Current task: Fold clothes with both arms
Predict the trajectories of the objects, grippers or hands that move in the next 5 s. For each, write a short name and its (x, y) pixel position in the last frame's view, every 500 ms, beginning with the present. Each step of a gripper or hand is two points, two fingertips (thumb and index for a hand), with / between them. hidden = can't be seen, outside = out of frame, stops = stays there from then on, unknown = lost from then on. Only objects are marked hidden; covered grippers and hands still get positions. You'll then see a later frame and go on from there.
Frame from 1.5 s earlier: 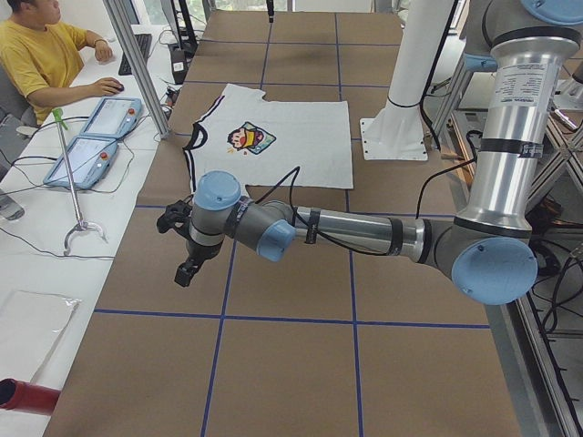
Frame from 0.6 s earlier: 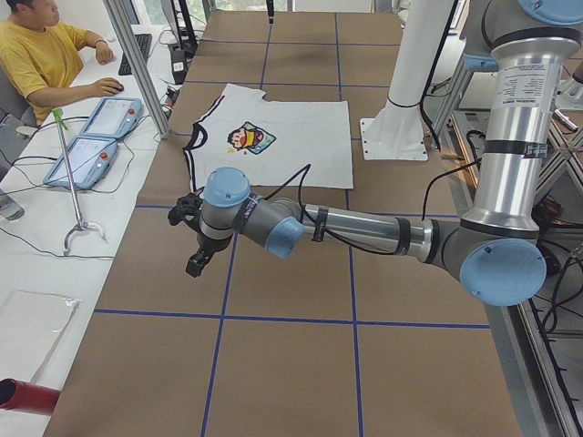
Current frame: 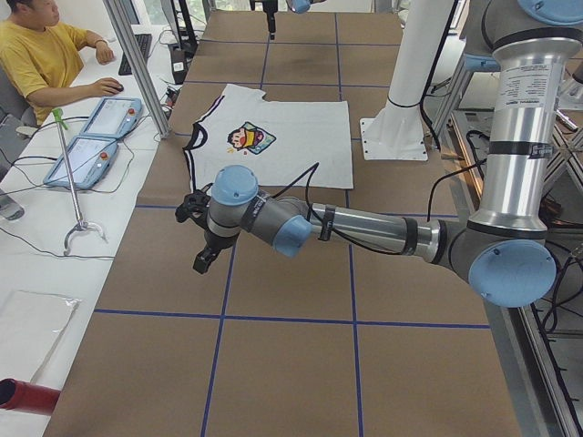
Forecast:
hand on the right: (115, 83)/(123, 86) (114, 72)/(122, 76) (113, 61)/(121, 65) (114, 60)/(121, 64) (115, 63)/(122, 66) stops
robot's left gripper: (203, 269)/(224, 244) (212, 267)/(232, 243) (211, 268)/(231, 243) (211, 266)/(231, 242) (211, 265)/(231, 241) (212, 266)/(232, 242) (212, 265)/(232, 241) (211, 263)/(232, 239) (211, 261)/(232, 237) (210, 257)/(231, 234) (210, 256)/(231, 232)
robot's right gripper: (273, 41)/(272, 33) (265, 68)/(266, 59) (236, 80)/(242, 72) (226, 83)/(233, 76) (225, 88)/(232, 81) (226, 88)/(230, 84) (227, 86)/(227, 86) (226, 85)/(226, 85) (231, 92)/(231, 92) (225, 106)/(225, 106) (220, 114)/(220, 114)

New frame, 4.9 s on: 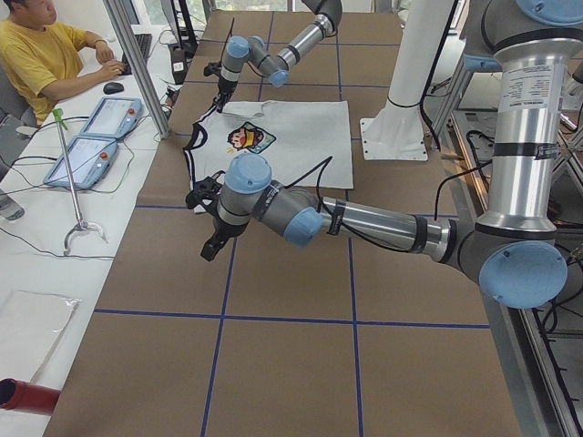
hand on the right: (117, 64)/(127, 66) (116, 70)/(125, 72) (115, 76)/(124, 79) (115, 82)/(123, 85) stops
robot's left gripper: (210, 256)/(231, 233) (211, 254)/(230, 230) (209, 226)/(219, 200) (209, 215)/(212, 192) (204, 214)/(203, 194) (201, 217)/(199, 199) (198, 215)/(197, 201) (198, 213)/(198, 204) (194, 204)/(194, 204) (202, 171)/(201, 171) (213, 158)/(213, 158)
robot's right gripper: (220, 113)/(220, 113) (220, 120)/(222, 118) (228, 109)/(235, 105) (254, 78)/(262, 74) (261, 66)/(270, 63) stops

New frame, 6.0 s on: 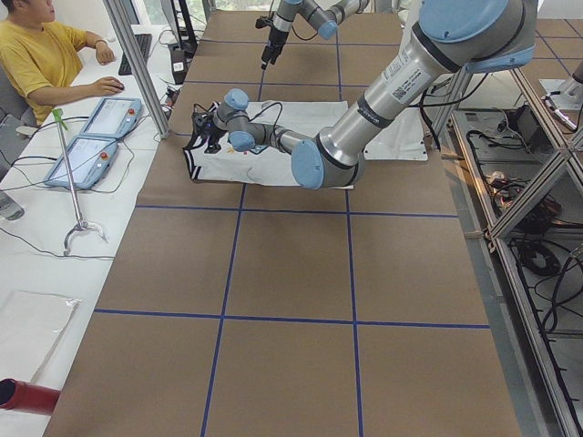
hand on the left: (98, 59)/(107, 63) (103, 49)/(112, 50) (109, 39)/(118, 37) (111, 38)/(120, 37) (112, 41)/(121, 43) stops
robot's left gripper: (206, 152)/(204, 140) (227, 149)/(224, 128) (253, 150)/(250, 128) (261, 153)/(259, 130) (261, 150)/(259, 127) (261, 150)/(258, 126) (261, 150)/(259, 127) (261, 151)/(259, 128) (261, 153)/(259, 130) (260, 153)/(259, 130) (290, 158)/(286, 136)
robot's right gripper: (264, 70)/(272, 66) (276, 79)/(285, 75) (307, 92)/(318, 88) (324, 99)/(336, 94) (334, 103)/(346, 98) (335, 105)/(347, 100) (335, 104)/(347, 99) (340, 106)/(352, 101) (344, 105)/(349, 103) stops

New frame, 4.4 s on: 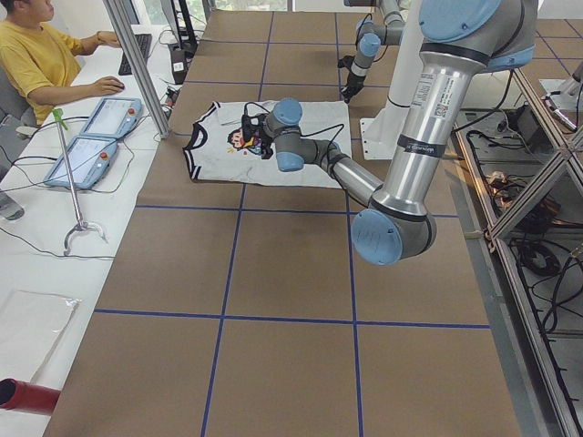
robot's left gripper: (260, 154)/(258, 131) (278, 154)/(275, 131) (317, 173)/(311, 152) (337, 184)/(328, 166) (346, 188)/(337, 172) (351, 190)/(343, 176) (352, 191)/(346, 180) (352, 190)/(348, 183) (350, 184)/(350, 183) (355, 171)/(354, 171) (364, 159)/(364, 158)
robot's right gripper: (346, 103)/(346, 103) (346, 102)/(346, 102) (346, 100)/(346, 100) (346, 102)/(346, 102) (346, 102)/(346, 102) (346, 103)/(346, 103) (345, 103)/(345, 103) (344, 103)/(344, 103) (344, 102)/(344, 102) (349, 102)/(349, 102) (360, 97)/(360, 97)

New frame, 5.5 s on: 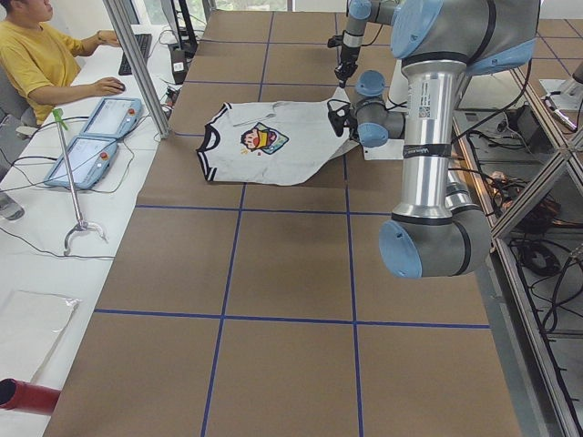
white printed T-shirt: (275, 142) (265, 142) (256, 142) (250, 143) (247, 144) (244, 145) (242, 146) (240, 147) stops
robot's left gripper: (351, 139)/(351, 139) (289, 140)/(289, 139) (249, 156)/(249, 155) (229, 170)/(229, 170) (220, 175)/(219, 175) (214, 177)/(214, 176) (209, 176)/(209, 175) (202, 185)/(201, 182) (199, 184)/(197, 171) (201, 174)/(201, 160) (206, 171)/(207, 149)
robot's right gripper: (342, 89)/(342, 89) (306, 88)/(306, 88) (272, 88)/(272, 88) (247, 88)/(247, 88) (241, 92)/(241, 92) (237, 97)/(237, 97) (231, 96)/(231, 96) (227, 95)/(231, 94) (229, 96)/(236, 94) (254, 98)/(262, 96) (271, 103)/(279, 101)

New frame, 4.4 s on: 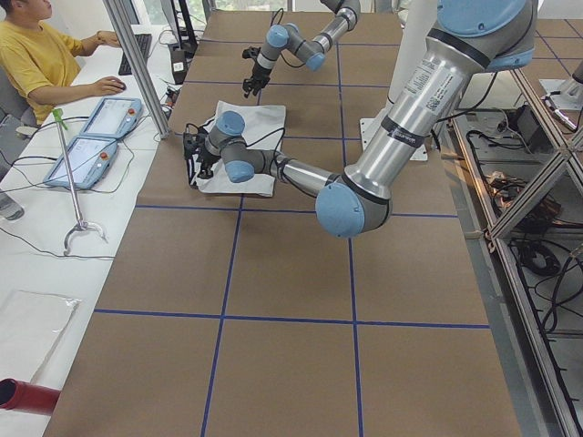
robot's left gripper: (200, 177)/(199, 163) (204, 171)/(205, 151) stops
robot's right gripper: (247, 98)/(254, 96) (268, 102)/(276, 100) (275, 106)/(286, 103) (280, 108)/(293, 103) (282, 109)/(291, 106) (279, 109)/(287, 106) (277, 108)/(284, 106) (278, 109)/(285, 107) (280, 111)/(287, 109) (282, 110)/(284, 109) (287, 104)/(287, 104)

